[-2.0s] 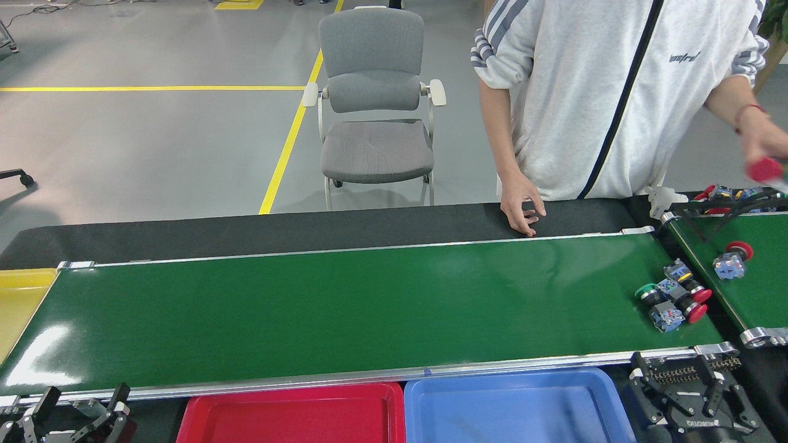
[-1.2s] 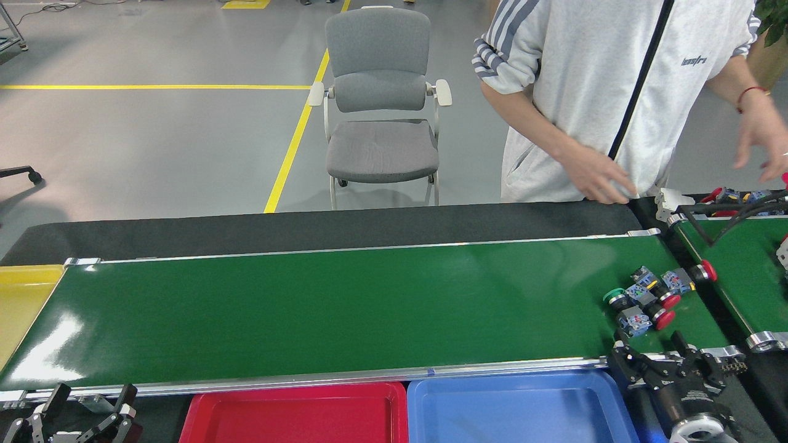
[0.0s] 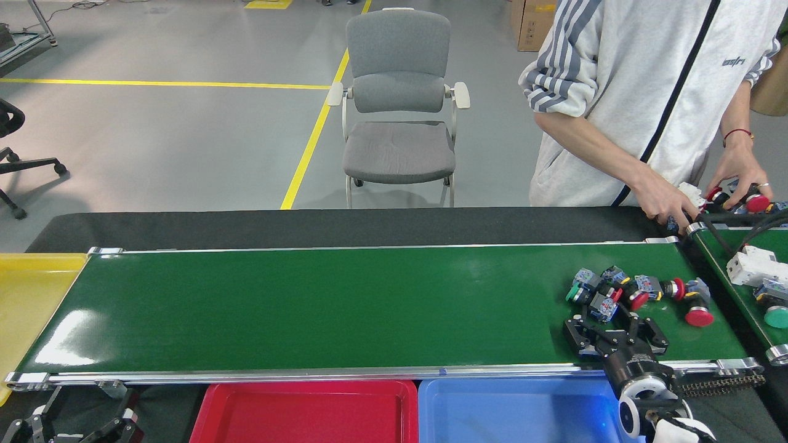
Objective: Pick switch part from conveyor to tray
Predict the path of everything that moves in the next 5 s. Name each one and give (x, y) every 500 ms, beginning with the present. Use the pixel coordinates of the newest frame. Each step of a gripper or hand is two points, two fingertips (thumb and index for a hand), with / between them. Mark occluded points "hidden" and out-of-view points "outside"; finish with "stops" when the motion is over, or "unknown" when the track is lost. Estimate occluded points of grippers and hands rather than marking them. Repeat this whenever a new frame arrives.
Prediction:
green push button switch: (582, 288) (564, 282) (416, 338) hidden hidden hidden hidden hidden hidden hidden hidden
red push button switch: (606, 303) (599, 291) (549, 283) (521, 283) (496, 283) (472, 285) (453, 284) (441, 275) (431, 268) (404, 268) (376, 267)
red push button switch: (625, 287) (599, 273) (574, 278) (547, 278) (522, 278) (499, 280) (481, 279) (472, 272) (467, 266) (423, 271) (338, 336)
red push button switch: (659, 288) (638, 283) (613, 282) (585, 283) (560, 282) (536, 284) (518, 285) (508, 278) (494, 264) (461, 259) (433, 259)
red push button switch: (697, 303) (678, 304) (648, 304) (618, 304) (594, 303) (568, 305) (550, 308) (539, 310) (529, 308) (502, 307) (471, 305)
green push button switch: (773, 305) (701, 313) (676, 313) (647, 312) (621, 311) (595, 313) (576, 316) (563, 320) (550, 323) (522, 322) (490, 319)
white circuit breaker: (756, 268) (732, 272) (681, 287) (653, 287) (628, 286) (603, 289) (586, 292) (576, 297) (568, 301) (540, 299) (510, 297)
white circuit breaker: hidden hidden hidden (765, 271) (743, 272) (700, 290) (686, 308) (675, 316) (662, 323) (634, 321) (602, 318)
green push button switch: hidden hidden hidden (768, 293) (733, 304) (711, 337) (694, 344) (681, 353) (668, 360) (638, 357) (606, 354)
red push button switch: hidden hidden hidden hidden (782, 263) (766, 275) (740, 284) (702, 306) (692, 315) (665, 312) (635, 310)
red push button switch: hidden hidden hidden hidden hidden hidden (768, 280) (746, 301) (723, 323) (695, 321) (664, 318)
red push button switch: hidden hidden hidden hidden hidden (744, 185) hidden hidden (768, 310) (727, 325) (693, 322)
yellow push button switch: hidden hidden hidden hidden hidden hidden hidden hidden hidden (764, 310) (720, 324)
hand on the left: (697, 213)/(687, 230) outside outside (662, 182)/(665, 202) (647, 188)/(648, 209) (633, 206)/(635, 225) (639, 210)/(644, 229) (655, 215)/(662, 233) (673, 221)/(678, 241) (714, 218)/(714, 236) (774, 215)/(766, 227)
hand on the right: (710, 193)/(728, 207) outside outside (721, 207)/(766, 207) (728, 205)/(769, 207) (729, 185)/(771, 199) outside outside outside outside outside
robot's left gripper: (69, 390)/(133, 393) (72, 393)/(136, 397) (72, 392)/(136, 396) (73, 400)/(136, 402) (55, 401)/(119, 398) (56, 401)/(119, 398) (61, 393)/(124, 391) (75, 375)/(136, 375) (95, 359)/(153, 361) stops
robot's right gripper: (610, 306)/(590, 306) (593, 289)/(578, 291) (425, 331)/(392, 368) (392, 343)/(354, 383) (552, 353)/(496, 352) (562, 325)/(506, 319) (517, 297)/(467, 295) (508, 285)/(460, 283) (469, 268)/(467, 268) (446, 259)/(445, 259) (349, 336)/(313, 370)

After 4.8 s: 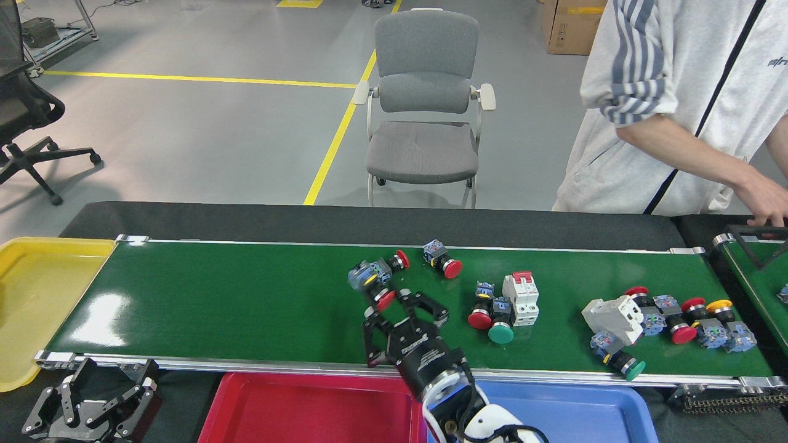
red push button switch: (384, 267) (360, 267) (276, 282) (181, 314) (134, 331) (169, 368) (196, 397) (243, 439) stops
red push button switch: (373, 287) (281, 416) (240, 439) hidden hidden hidden hidden hidden hidden hidden hidden
red push button switch: (442, 260) (417, 259) (332, 265) (243, 288) (199, 301) (203, 295) (211, 287) (213, 279) (202, 277) (176, 280) (153, 281)
red push button switch: (481, 305) (453, 304) (371, 306) (286, 322) (244, 336) (242, 332) (245, 327) (242, 320) (227, 319) (199, 323) (169, 324)
green push button switch: (501, 320) (471, 319) (389, 318) (306, 332) (263, 345) (261, 342) (261, 339) (257, 334) (240, 333) (211, 338) (182, 332)
white circuit breaker: (521, 298) (492, 296) (408, 293) (324, 304) (283, 315) (282, 314) (284, 312) (281, 309) (266, 308) (238, 311) (213, 313)
white circuit breaker: (613, 319) (582, 317) (495, 299) (409, 295) (371, 303) (371, 308) (373, 310) (374, 307) (362, 309) (335, 313) (310, 315)
green push button switch: (617, 354) (587, 353) (500, 335) (418, 331) (379, 337) (377, 343) (378, 347) (370, 344) (328, 399) (302, 441) (305, 442)
red push button switch: (645, 310) (616, 308) (526, 286) (439, 279) (400, 285) (403, 292) (408, 297) (406, 300) (392, 303) (365, 306) (340, 308)
red push button switch: (675, 319) (644, 317) (552, 291) (463, 281) (426, 284) (428, 292) (433, 299) (432, 304) (417, 308) (391, 311) (365, 314)
red push button switch: (704, 322) (674, 321) (579, 291) (489, 276) (451, 279) (455, 288) (461, 297) (459, 304) (445, 308) (419, 311) (394, 314)
yellow push button switch: (731, 325) (700, 323) (602, 291) (510, 272) (472, 274) (476, 285) (482, 295) (482, 303) (468, 309) (441, 311) (416, 314)
green push button switch: (784, 295) (741, 317) (625, 290) (531, 269) (493, 270) (498, 281) (506, 293) (508, 302) (494, 307) (468, 311) (443, 314)
green push button switch: hidden hidden hidden (618, 130) (596, 215) (578, 247) (569, 276) (574, 289) (563, 296) (538, 299) (514, 301)
yellow push button switch: hidden hidden hidden (640, 102) (625, 209) (619, 239) (615, 271) (613, 292) (602, 300) (578, 303) (554, 306)
green push button switch: hidden hidden hidden (628, 100) (628, 187) (642, 214) (657, 242) (643, 274) (623, 290) (600, 293) (577, 295)
hand on the left: (786, 214)/(779, 228) (753, 215)/(743, 225) (661, 182)/(650, 195) (624, 120)/(610, 139) (602, 174)/(585, 190) (530, 174)/(524, 188) (469, 176)/(470, 187) (418, 156)/(416, 165) (408, 136)/(405, 146) (401, 107)/(398, 115) (338, 101)/(325, 107)
hand on the right: outside outside (716, 181)/(753, 185) (623, 96)/(641, 113) (627, 214)/(650, 219) outside outside outside outside outside outside
robot's left gripper: (95, 362)/(153, 364) (109, 358)/(165, 363) (138, 340)/(190, 358) (110, 334)/(160, 340) (108, 327)/(154, 328) (146, 326)/(147, 326) (193, 424)/outside (140, 419)/(192, 429) (99, 407)/(159, 409) (146, 365)/(202, 372) (138, 344)/(191, 345)
robot's right gripper: (372, 297)/(370, 298) (342, 349)/(301, 392) (427, 306)/(375, 324) (442, 338)/(390, 356) (431, 339)/(382, 359) (411, 341)/(362, 363) (395, 331)/(373, 339) (381, 331)/(380, 331) (338, 388)/(298, 439) (409, 358)/(359, 387) (539, 376)/(480, 377)

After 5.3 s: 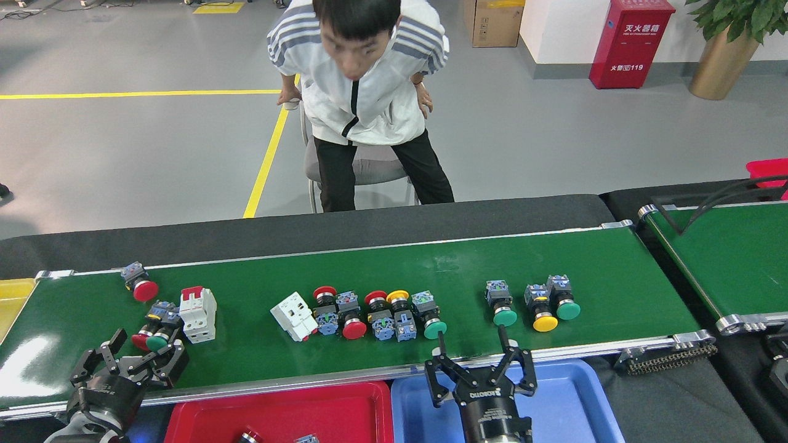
red push button switch: (248, 438) (254, 436) (267, 431) (281, 428) (307, 439) hidden hidden hidden hidden hidden hidden
red push button switch: (139, 282) (127, 278) (143, 260) (139, 254) (110, 256) (64, 279) (3, 316) (1, 319) hidden hidden hidden
red push button switch: (151, 325) (136, 320) (176, 325) (240, 390) (240, 409) (226, 416) (205, 429) stops
green push button switch: (165, 329) (151, 319) (187, 329) (242, 404) (255, 436) (247, 438) (227, 442) (227, 442) hidden hidden hidden
white circuit breaker: (198, 314) (183, 310) (213, 294) (234, 288) (203, 291) (157, 303) (99, 322) (69, 322) (34, 328) (15, 327) (4, 321)
white circuit breaker: (295, 316) (277, 315) (279, 306) (267, 302) (236, 305) (191, 315) (133, 332) (97, 328) (74, 322) (77, 312) (159, 305)
green push button switch: (307, 442) (314, 441) (332, 437) (340, 436) (337, 437) hidden (304, 441) stops
red push button switch: (325, 309) (308, 310) (310, 303) (300, 299) (269, 302) (226, 311) (172, 326) (144, 327) (115, 332) (103, 335) hidden
red push button switch: (350, 315) (332, 315) (333, 310) (322, 308) (290, 309) (248, 318) (195, 331) (166, 333) (134, 339) (122, 342) (114, 346)
red push button switch: (379, 315) (362, 316) (361, 312) (347, 308) (316, 310) (275, 318) (223, 329) (194, 332) (162, 338) (148, 339) (139, 342)
yellow push button switch: (401, 315) (383, 316) (386, 302) (376, 291) (347, 294) (306, 299) (255, 309) (227, 311) (196, 316) (177, 319) (166, 321)
green push button switch: (428, 315) (411, 316) (412, 316) (404, 323) (364, 384) (319, 426) (290, 421) stops
green push button switch: (500, 303) (484, 306) (484, 311) (472, 315) (441, 314) (402, 316) (353, 319) (323, 321) (293, 326) (270, 328) (245, 331)
yellow push button switch: (539, 308) (523, 311) (525, 320) (512, 324) (481, 323) (441, 323) (391, 324) (362, 326) (331, 329) (309, 333) (283, 335)
green push button switch: (563, 297) (548, 301) (550, 311) (537, 316) (507, 315) (467, 314) (418, 313) (388, 315) (358, 317) (336, 321) (312, 324)
hand on the left: (299, 98)/(280, 105) (303, 111)/(291, 117) (337, 140)/(322, 152) (350, 164)/(343, 172) (337, 189)/(331, 197) (326, 203)/(318, 211) (306, 211)/(296, 219) (357, 151)/(372, 173) (363, 134)/(374, 158) (364, 142)/(375, 164) (361, 158)/(372, 181)
hand on the right: (420, 108)/(426, 118) (425, 115)/(434, 125) (462, 150)/(470, 158) (475, 160)/(483, 168) (469, 175)/(475, 184) (449, 192)/(455, 201) (417, 203)/(423, 210) (369, 152)/(351, 162) (362, 136)/(345, 151) (361, 141)/(346, 154) (350, 146)/(349, 160)
robot's left gripper: (128, 333)/(180, 333) (142, 323)/(160, 322) (185, 298)/(192, 299) (225, 393)/(264, 428) (184, 387)/(230, 412) (113, 381)/(171, 386) (104, 366)/(162, 366) (65, 339)/(119, 333) (67, 335)/(95, 329) (76, 331)/(80, 330) (165, 310)/(168, 311)
robot's right gripper: (499, 328)/(445, 333) (436, 329)/(387, 342) (427, 308)/(391, 317) (407, 307)/(407, 307) (374, 373)/(338, 404) (391, 371)/(343, 407) (531, 390)/(473, 392) (566, 398)/(507, 396) stops

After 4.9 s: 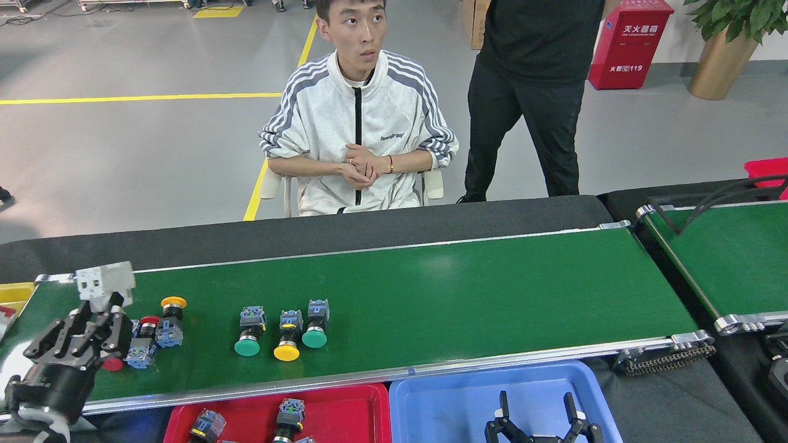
white circuit breaker: (4, 321) hidden hidden (2, 342) hidden hidden hidden hidden hidden hidden hidden
white circuit breaker: (106, 285) (354, 377) (427, 419) (481, 439) stops
red push button switch: hidden (78, 331) (44, 337) (37, 327) (8, 327) hidden hidden hidden hidden hidden hidden
red push button switch: (119, 346) (94, 346) (60, 352) (53, 342) (28, 342) (5, 337) hidden hidden hidden hidden hidden
red push button switch: (144, 342) (120, 343) (86, 350) (79, 341) (54, 342) (20, 348) hidden hidden hidden hidden hidden
yellow push button switch: (171, 321) (147, 322) (116, 328) (108, 321) (84, 321) (53, 326) (24, 328) (7, 327) (5, 327) stops
green push button switch: (250, 331) (227, 332) (196, 337) (185, 332) (160, 333) (130, 338) (104, 333) (85, 329) (61, 330) (35, 331) (21, 331)
yellow push button switch: (288, 335) (265, 337) (234, 342) (222, 338) (195, 340) (165, 343) (135, 344) (122, 342) (165, 378) (229, 423) (254, 438)
green push button switch: (316, 324) (293, 325) (262, 330) (251, 327) (225, 328) (195, 332) (170, 329) (152, 319) (150, 310) (134, 308) (109, 309)
hand on the left: (361, 158)/(373, 181) (361, 161)/(370, 183) (358, 149)/(375, 169) (370, 143)/(382, 161) stops
hand on the right: (350, 146)/(348, 160) (351, 145)/(351, 160) (360, 152)/(349, 174) (372, 147)/(361, 170) stops
robot's left gripper: (113, 298)/(116, 298) (351, 392)/(353, 394) (398, 404)/outside (278, 367)/(324, 385) (104, 384)/(163, 383) (107, 369)/(163, 371) (97, 352)/(151, 350) (139, 341)/(147, 341) (167, 348)/(169, 349) (225, 432)/outside (75, 405)/(137, 400)
robot's right gripper: (566, 395)/(508, 394) (604, 382)/(543, 380) (651, 354)/(592, 354) (682, 372)/(621, 370) (680, 373)/(620, 369) (675, 374)/(616, 370) (672, 379)/(614, 375) (671, 375)/(614, 373) (683, 374)/(625, 370) stops

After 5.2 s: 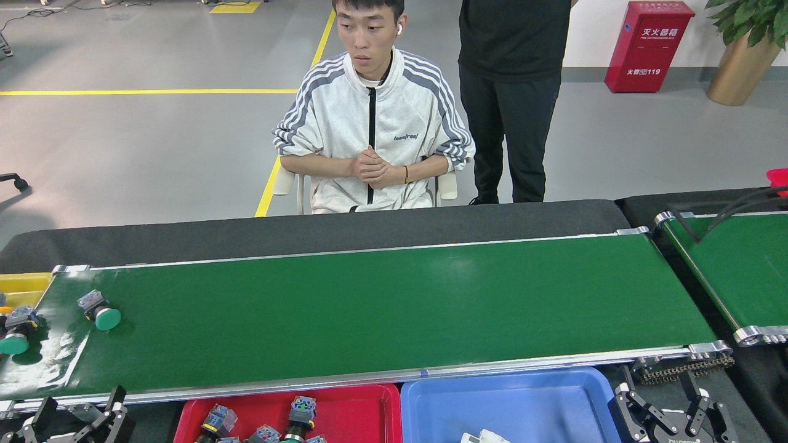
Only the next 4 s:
red push button switch: (215, 426) (207, 430) (198, 434) hidden (191, 435) (219, 424) stops
white circuit breaker: (485, 441) (477, 439) (457, 437) (443, 434) (462, 437) (487, 441) stops
green push button switch: (300, 418) (293, 421) (272, 429) (257, 434) (277, 427) (302, 417) stops
green push button switch: (100, 310) (60, 319) (30, 330) hidden hidden (227, 403) (293, 436) stops
hand on the left: (371, 148)/(384, 166) (360, 150)/(375, 169) (327, 154)/(343, 172) (302, 158)/(318, 175) (331, 155)/(346, 172) (373, 151)/(388, 168) (338, 163)/(345, 179) (158, 218)/(153, 220) (2, 271)/(0, 256)
hand on the right: (372, 150)/(361, 175) (361, 153)/(350, 177) (329, 156)/(319, 183) (304, 161)/(295, 186) (333, 157)/(322, 181) (374, 154)/(363, 177) (385, 173)/(379, 191) (374, 207)/(377, 216) (358, 210)/(362, 218)
robot's left gripper: (57, 400)/(121, 390) (30, 339)/(89, 328) outside/(35, 348) outside (22, 326)/(28, 325) (240, 435)/outside (183, 408)/(229, 434) (50, 421)/(114, 417) (49, 423)/(114, 419)
robot's right gripper: (685, 374)/(626, 370) (685, 374)/(627, 369) (671, 357)/(614, 355) (635, 340)/(581, 341) (650, 351)/(595, 350) (696, 379)/(638, 372) (697, 368)/(637, 363) (694, 371)/(634, 365) (691, 372)/(632, 366)

